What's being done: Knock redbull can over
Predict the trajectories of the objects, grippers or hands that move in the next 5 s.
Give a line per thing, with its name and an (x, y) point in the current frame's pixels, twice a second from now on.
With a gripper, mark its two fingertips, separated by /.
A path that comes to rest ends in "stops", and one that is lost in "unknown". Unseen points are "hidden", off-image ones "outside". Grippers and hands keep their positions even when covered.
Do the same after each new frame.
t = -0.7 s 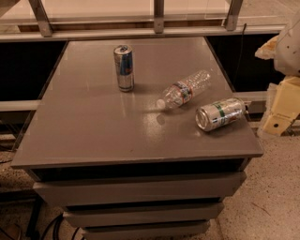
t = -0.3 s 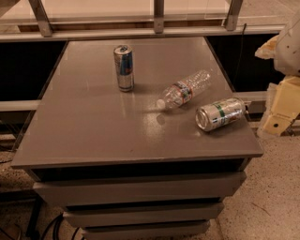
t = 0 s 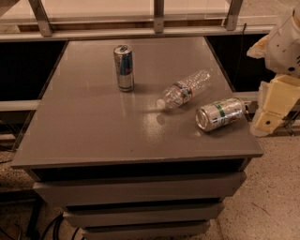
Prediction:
robot gripper: (257, 133)/(248, 54) (238, 126)/(230, 52) (217, 116)/(215, 49) (196, 105)/(202, 45) (176, 97)/(186, 41) (159, 94)/(169, 41) (142, 93)/(154, 42) (131, 93)/(144, 43) (127, 95)/(140, 46) (125, 98)/(138, 50) (124, 100)/(136, 54)

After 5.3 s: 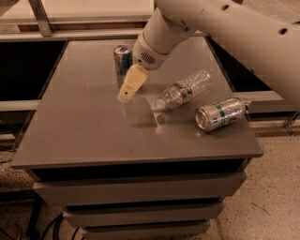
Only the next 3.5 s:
blue and silver Red Bull can: (124, 68) (124, 68) (120, 68) (113, 74) (100, 90) (98, 94) (96, 97) (95, 99)
robot gripper: (122, 100)/(134, 56) (116, 98)/(129, 55) (104, 94)/(118, 51) (91, 92)/(105, 49) (77, 94)/(91, 48) (73, 95)/(85, 49) (69, 97)/(78, 51) (66, 97)/(74, 52)

